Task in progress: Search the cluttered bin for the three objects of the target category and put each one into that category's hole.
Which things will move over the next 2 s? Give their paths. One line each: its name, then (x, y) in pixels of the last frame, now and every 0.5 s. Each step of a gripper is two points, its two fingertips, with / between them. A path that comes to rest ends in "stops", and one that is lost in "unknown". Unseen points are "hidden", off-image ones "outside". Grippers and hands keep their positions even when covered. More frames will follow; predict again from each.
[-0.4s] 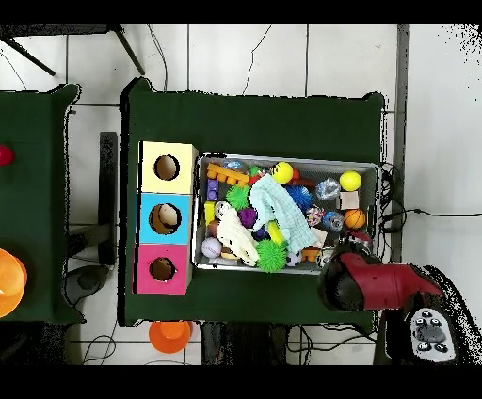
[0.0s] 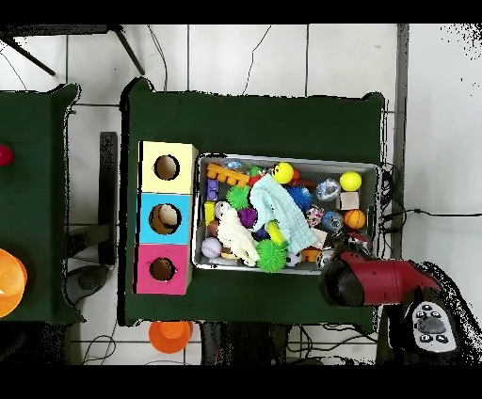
robot gripper: (337, 244)/(356, 240) (330, 235)/(349, 232) stops

